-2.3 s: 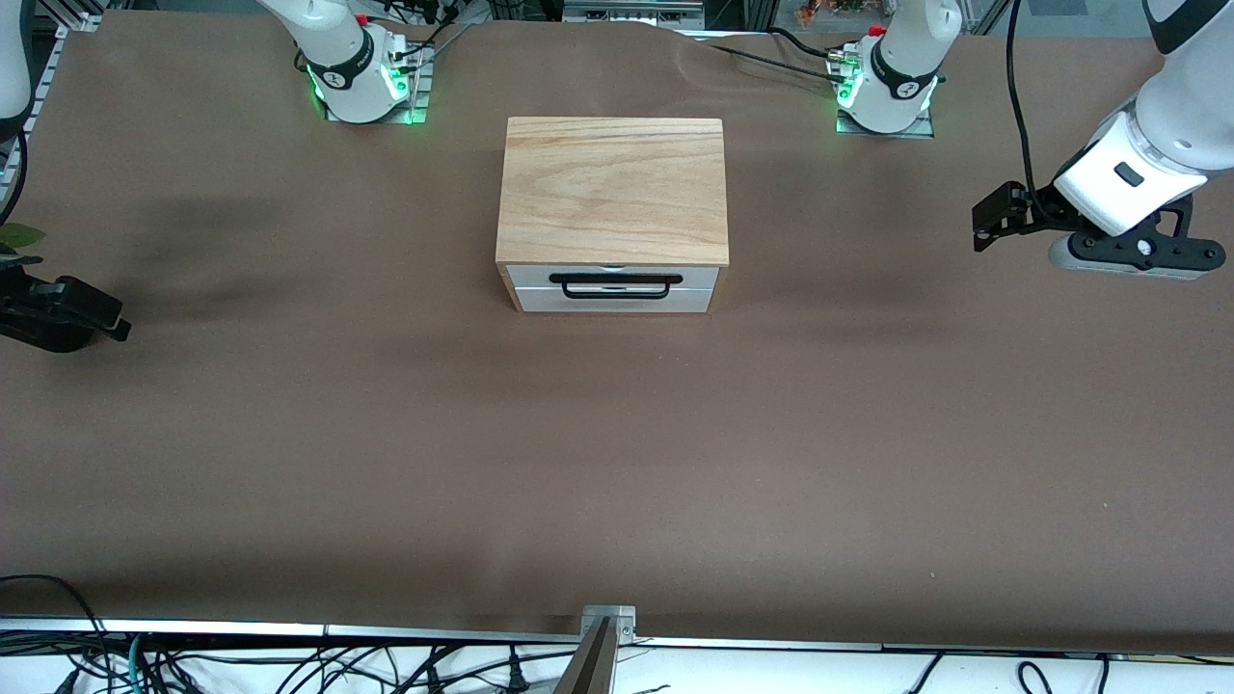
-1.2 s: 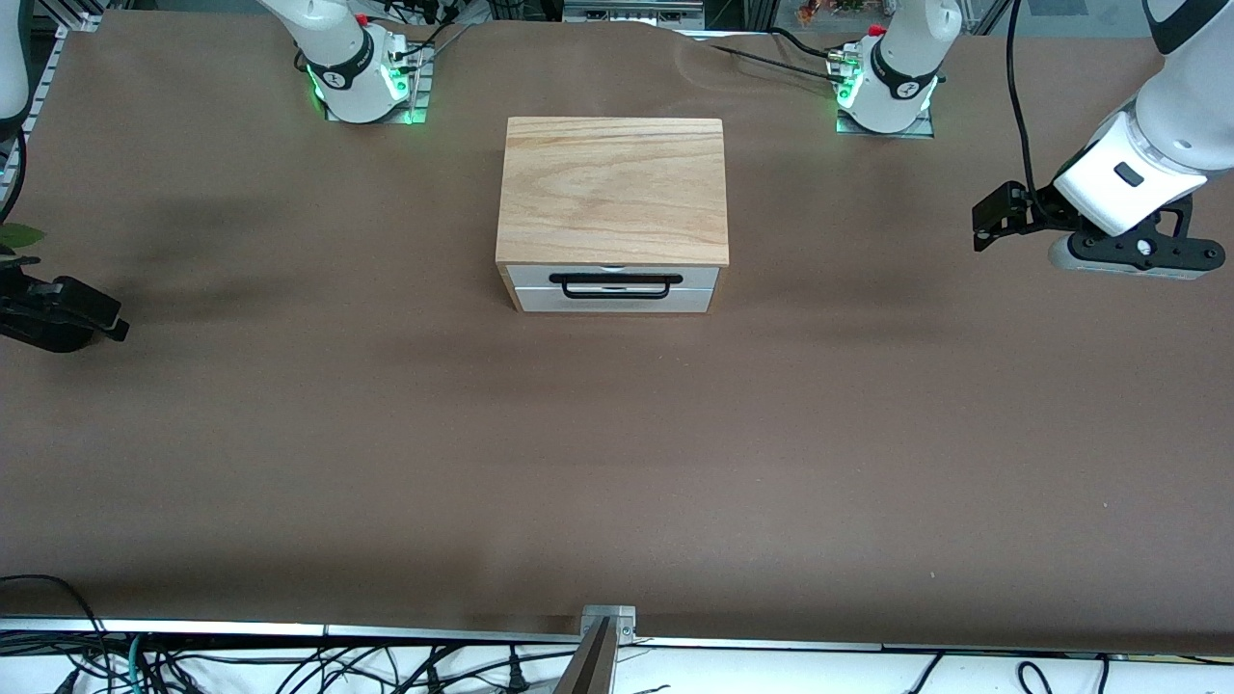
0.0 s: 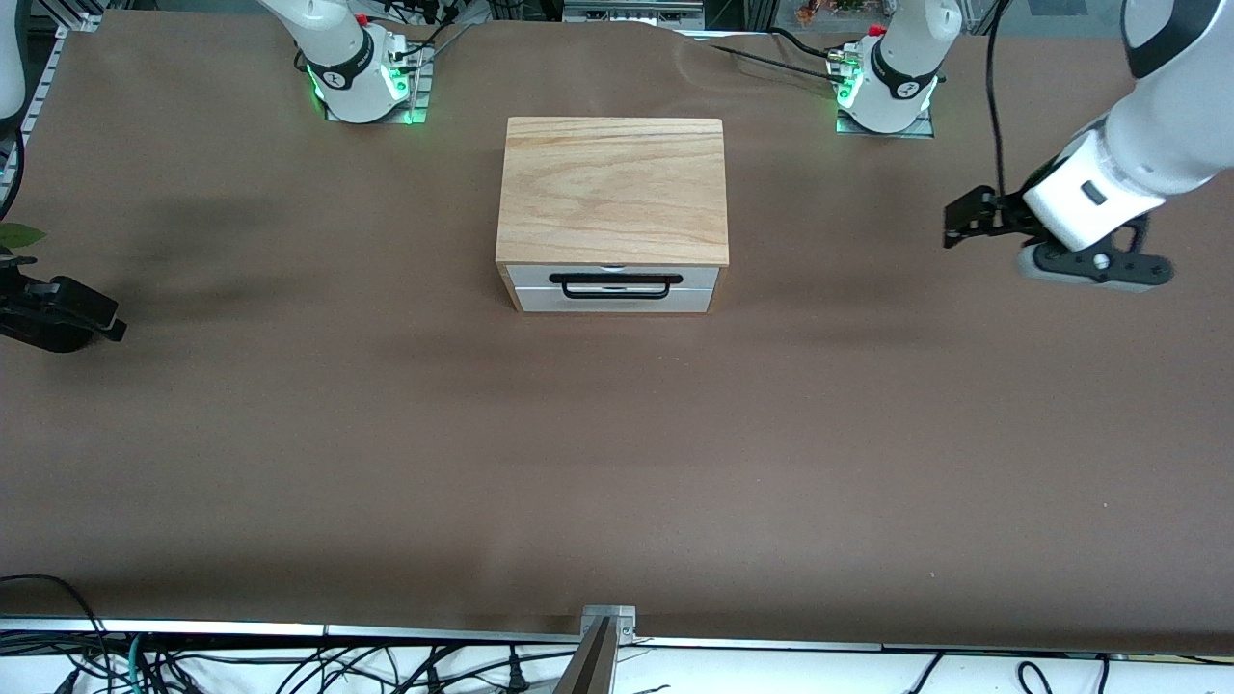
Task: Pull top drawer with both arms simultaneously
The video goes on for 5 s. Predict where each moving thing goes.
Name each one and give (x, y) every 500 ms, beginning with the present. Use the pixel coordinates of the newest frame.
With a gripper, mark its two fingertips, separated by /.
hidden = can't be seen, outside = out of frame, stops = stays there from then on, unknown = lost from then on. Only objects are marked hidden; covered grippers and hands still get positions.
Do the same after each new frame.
robot's left gripper: (947, 240)/(1019, 250) (840, 260)/(894, 276) (784, 287)/(818, 309) (743, 322)/(759, 343) (709, 326)/(714, 346) (669, 303)/(672, 318) (659, 285)/(662, 294) stops
robot's right gripper: (39, 330)/(117, 333) (39, 330)/(116, 334) (88, 347)/(160, 348) (235, 369)/(287, 368) (363, 398)/(392, 404) (466, 391)/(476, 388) (538, 352)/(540, 338) (563, 311)/(561, 291) (571, 292)/(566, 269) (580, 290)/(577, 278) (582, 286)/(581, 279)

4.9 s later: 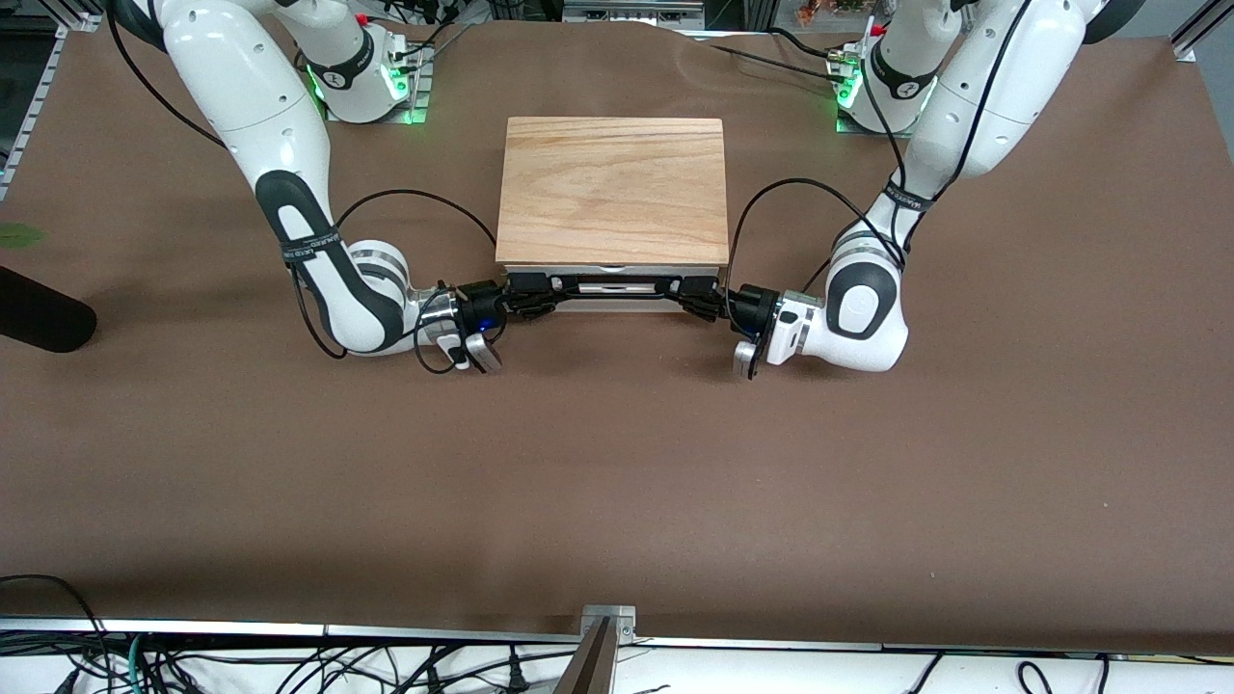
white-fronted wooden drawer with black handle: (613, 210) (613, 214) (613, 219) (612, 245) (611, 272) (611, 274) (610, 276) (609, 277) stops
robot's left gripper: (656, 284)/(656, 288) (656, 284)/(656, 288) (656, 294)/(658, 298) (657, 320)/(658, 323) (656, 347)/(658, 350) (654, 353)/(656, 356) (654, 353)/(657, 356) (652, 350)/(657, 356) (652, 340)/(662, 354) (656, 350)/(667, 364) (686, 335)/(701, 357)
robot's right gripper: (582, 287)/(580, 278) (582, 285)/(582, 281) (583, 297)/(582, 292) (583, 323)/(581, 319) (581, 351)/(580, 347) (578, 357)/(578, 354) (578, 357)/(578, 354) (578, 357)/(578, 354) (580, 355)/(579, 351) (579, 369)/(578, 366) (580, 370)/(578, 365)

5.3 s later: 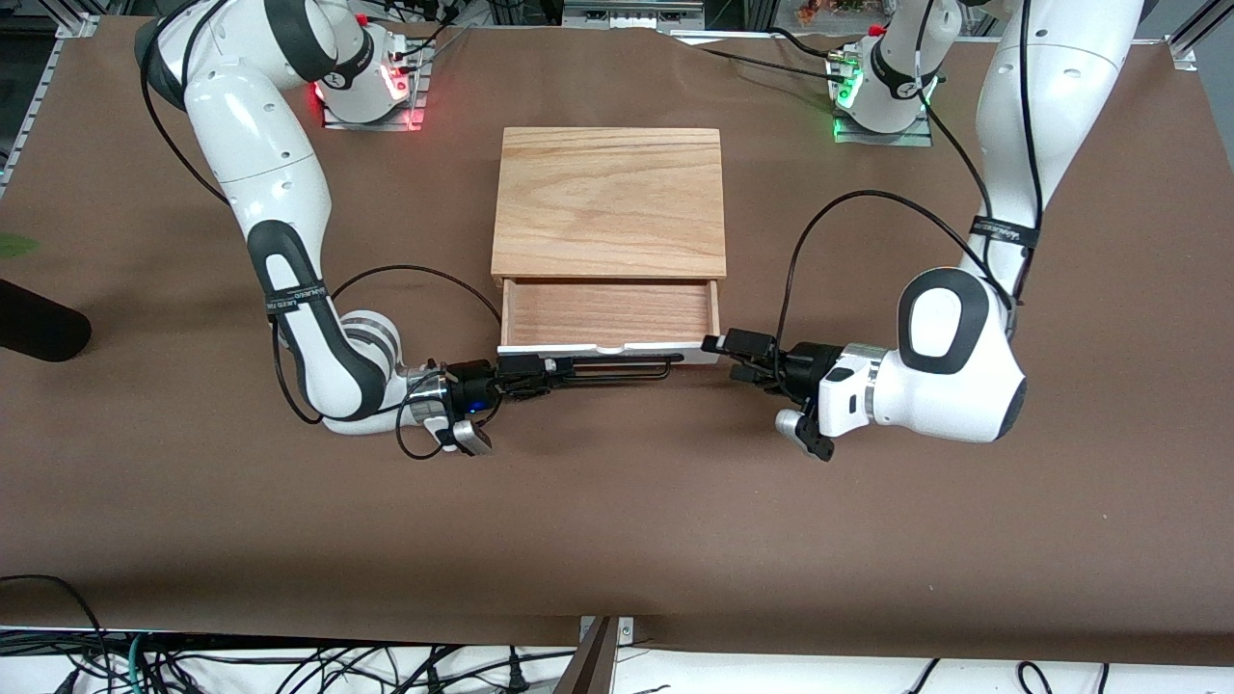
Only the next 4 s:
robot's left gripper: (705, 343)/(731, 368) (769, 361)/(809, 391) (852, 373)/(900, 403) (948, 340)/(1013, 373) (1068, 293)/(1151, 312) (1056, 267)/(1140, 283) (1049, 259)/(1133, 275) stops
robot's right gripper: (579, 373)/(576, 362) (574, 377)/(568, 358) (503, 457)/(503, 443) (457, 474)/(468, 455) (401, 485)/(424, 463) (351, 490)/(391, 476) (319, 481)/(367, 474) (301, 460)/(354, 465) (204, 405)/(262, 414)

